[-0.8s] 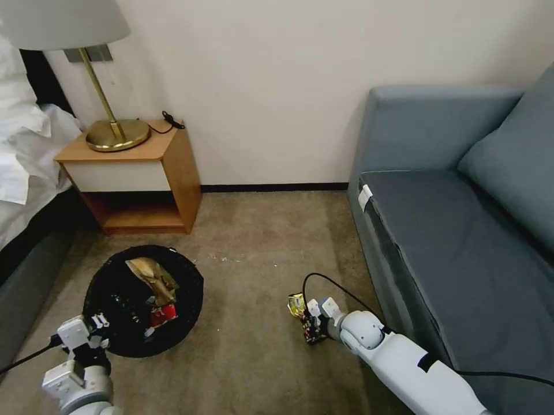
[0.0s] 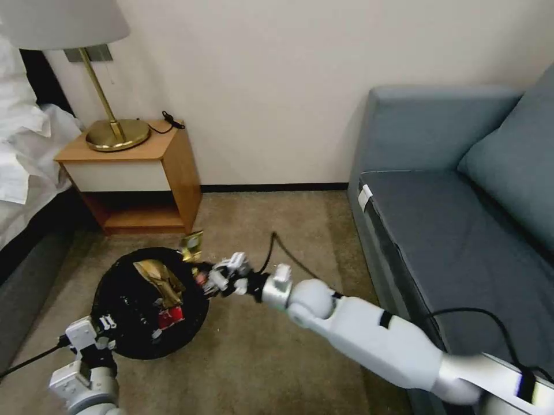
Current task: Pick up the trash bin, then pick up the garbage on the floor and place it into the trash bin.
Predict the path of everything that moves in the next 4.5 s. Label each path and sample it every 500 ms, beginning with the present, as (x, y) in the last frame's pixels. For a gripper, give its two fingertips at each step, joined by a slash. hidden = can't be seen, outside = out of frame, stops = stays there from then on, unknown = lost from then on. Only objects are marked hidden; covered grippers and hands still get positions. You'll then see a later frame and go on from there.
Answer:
trash bin with black liner: (151, 303) (152, 303) (153, 303) (151, 302) (149, 302) (143, 300) (136, 313) (131, 326) (131, 332) (132, 332)
yellow and black snack wrapper: (197, 261) (169, 269) (146, 279) (145, 296) (143, 312) (139, 314) (132, 326) (133, 337) (135, 341) (136, 341)
crumpled brown paper bag: (160, 282) (161, 281) (162, 280) (160, 280) (158, 279) (151, 278) (138, 293) (134, 308) (134, 314) (135, 315)
robot's left gripper: (99, 303)/(102, 302) (102, 303)/(104, 302) (104, 301)/(106, 300) (102, 301)/(104, 300) (99, 302)/(102, 301) (90, 304)/(92, 302) (88, 336)/(89, 334) (86, 361)/(93, 351) (53, 291)/(92, 271) (142, 254)/(185, 251)
robot's right gripper: (201, 260)/(201, 260) (154, 274)/(154, 274) (151, 273)/(144, 282) (163, 258)/(142, 288) (177, 238)/(150, 272) (290, 201)/(255, 219) (389, 226)/(342, 233) (377, 251)/(330, 256) (380, 255)/(333, 257) (400, 256)/(350, 258)

